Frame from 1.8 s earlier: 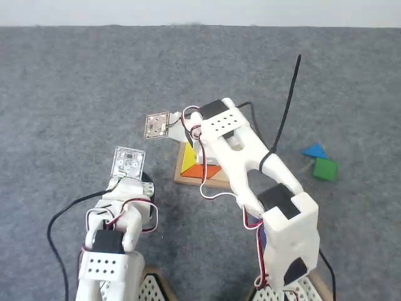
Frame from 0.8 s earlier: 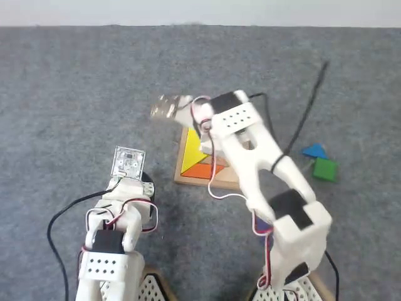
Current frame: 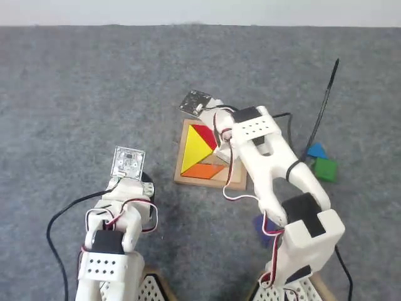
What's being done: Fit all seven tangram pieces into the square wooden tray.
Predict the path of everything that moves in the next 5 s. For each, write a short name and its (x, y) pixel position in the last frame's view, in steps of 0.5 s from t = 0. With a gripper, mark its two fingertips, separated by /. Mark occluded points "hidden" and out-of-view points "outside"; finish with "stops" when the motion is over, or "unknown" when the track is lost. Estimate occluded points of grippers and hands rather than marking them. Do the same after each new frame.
green square: (326, 170) (326, 170) hidden hidden hidden hidden (326, 170) (326, 170) (326, 170) (325, 170) (313, 166)
right gripper: (230, 159)/(236, 153) (279, 147)/(287, 143) (294, 157)/(305, 156) (309, 167)/(323, 168) (311, 172)/(333, 173) (310, 172)/(335, 172) (318, 168)/(342, 168) (328, 159)/(351, 159) (318, 167)/(342, 163) (313, 170)/(336, 165) (301, 167)/(323, 160)

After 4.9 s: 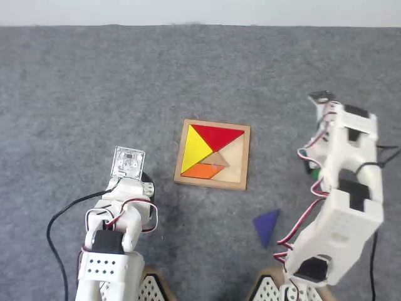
green square: (322, 169) (275, 151) (256, 139) (254, 143) (231, 155) (233, 154) (233, 153) (231, 155) (227, 155) stops
right gripper: (310, 170)/(333, 164) (265, 155)/(285, 145) (247, 143)/(266, 132) (245, 148)/(264, 137) (223, 160)/(241, 147) (226, 153)/(245, 140) (230, 147)/(247, 136) (225, 158)/(237, 149) (218, 159)/(227, 152) (233, 153)/(243, 148) (267, 151)/(278, 153)

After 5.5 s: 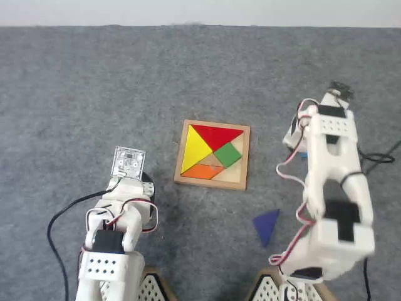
small light blue triangle: (314, 152) (314, 152) (312, 151) (311, 151) (293, 149) (293, 150) (293, 150) (293, 150) (293, 151) (263, 149) (239, 144)
right gripper: (301, 149)/(314, 157) (309, 139)/(320, 155) (312, 138)/(322, 157) (313, 137)/(321, 156) (283, 134)/(301, 151) (281, 140)/(302, 150) (280, 146)/(303, 150) (280, 147)/(302, 150) (280, 148)/(300, 149) (251, 147)/(270, 147) (227, 141)/(247, 139)

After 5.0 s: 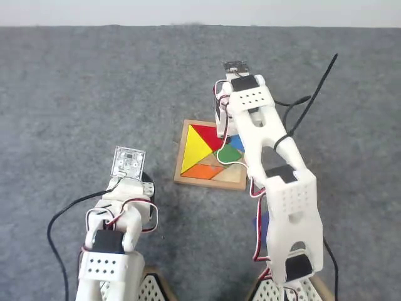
square wooden tray: (213, 154) (213, 154) (213, 154) (213, 154) (212, 153) (212, 148) (215, 141) stops
yellow triangle: (195, 150) (195, 150) (195, 150) (195, 150) (194, 150) (193, 145) (195, 140) (197, 141) stops
red triangle: (217, 136) (217, 136) (217, 136) (217, 136) (215, 135) (212, 129) (214, 124) stops
orange parallelogram: (202, 171) (202, 171) (202, 171) (202, 171) (202, 171) (202, 164) (205, 157) (208, 159) stops
small brown triangle: (212, 161) (212, 161) (212, 161) (212, 161) (211, 160) (211, 153) (214, 146) (215, 147) stops
green square: (227, 155) (227, 155) (227, 155) hidden hidden (225, 145) (227, 137) hidden hidden (230, 139) hidden
small light blue triangle: (239, 144) (237, 160) (236, 171) (236, 172) (236, 170) (236, 167) hidden hidden hidden (242, 156) (242, 156)
right gripper: (227, 141)/(247, 139) (229, 135)/(248, 134) (230, 144)/(249, 142) (230, 172)/(246, 166) (230, 174)/(245, 167) (235, 165)/(250, 160) (240, 160)/(254, 156) (236, 161)/(249, 157) (235, 160)/(249, 155) (239, 154)/(253, 151) (235, 155)/(249, 151)

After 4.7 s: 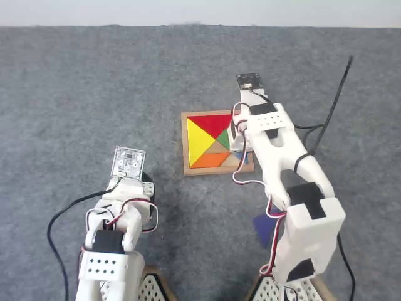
square wooden tray: (217, 142) (217, 142) (216, 142) (216, 142) (215, 142) (214, 142) (211, 142) (209, 142) (209, 142) (203, 140) (200, 140)
yellow triangle: (198, 142) (198, 142) (198, 142) (197, 142) (196, 142) (195, 142) (192, 139) (189, 138) (189, 138) (184, 136) (181, 135)
red triangle: (215, 124) (215, 124) (215, 124) (215, 124) (214, 124) (212, 124) (211, 124) (211, 124) (211, 124) (206, 122) (203, 122)
orange parallelogram: (210, 160) (210, 160) (210, 160) (209, 160) (208, 160) (206, 160) (202, 159) (197, 158) (197, 158) (191, 157) (188, 156)
small brown triangle: (216, 148) (216, 148) (216, 148) (215, 148) (214, 148) (212, 149) (209, 147) (206, 147) (206, 147) (201, 146) (198, 145)
green square: (230, 139) hidden hidden (229, 139) hidden hidden hidden (221, 142) (221, 142) (216, 140) hidden
right gripper: (241, 152)/(255, 149) (231, 157)/(244, 152) (233, 154)/(247, 150) (234, 152)/(248, 148) (230, 154)/(244, 150) (226, 156)/(241, 151) (224, 157)/(239, 152) (230, 164)/(242, 159) (230, 167)/(242, 162) (223, 166)/(235, 160) (217, 165)/(229, 158)

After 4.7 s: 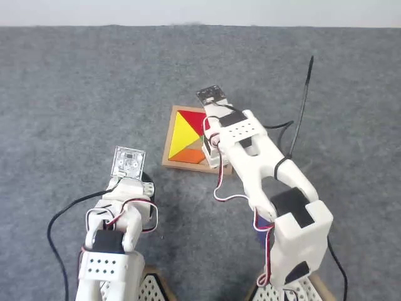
square wooden tray: (201, 140) (199, 140) (198, 140) (197, 140) (196, 139) (195, 139) (194, 139) (194, 138) (190, 136) (184, 134) (180, 132)
yellow triangle: (182, 135) (181, 135) (179, 135) (179, 135) (177, 134) (176, 133) (176, 133) (176, 133) (172, 132) (166, 132) (161, 135)
red triangle: (204, 122) (202, 122) (201, 122) (200, 122) (200, 121) (200, 120) (200, 120) (199, 120) (194, 118) (184, 116) (174, 115)
orange parallelogram: (189, 156) (188, 156) (186, 155) (185, 155) (182, 154) (181, 154) (180, 154) (180, 154) (177, 152) stops
small brown triangle: (199, 145) (197, 145) (195, 145) (195, 145) (193, 144) (192, 144) (191, 144) (191, 143) (188, 142) (183, 139) (180, 138)
green square: (214, 140) hidden hidden (210, 140) hidden hidden hidden hidden hidden (197, 132) (192, 127)
right gripper: (221, 165)/(232, 159) (215, 165)/(227, 158) (210, 164)/(222, 158) (214, 163)/(226, 156) (209, 166)/(221, 160) (206, 167)/(218, 161) (206, 167)/(218, 161) (208, 166)/(219, 161) (206, 161)/(217, 157) (206, 153)/(217, 148) (206, 150)/(216, 143)

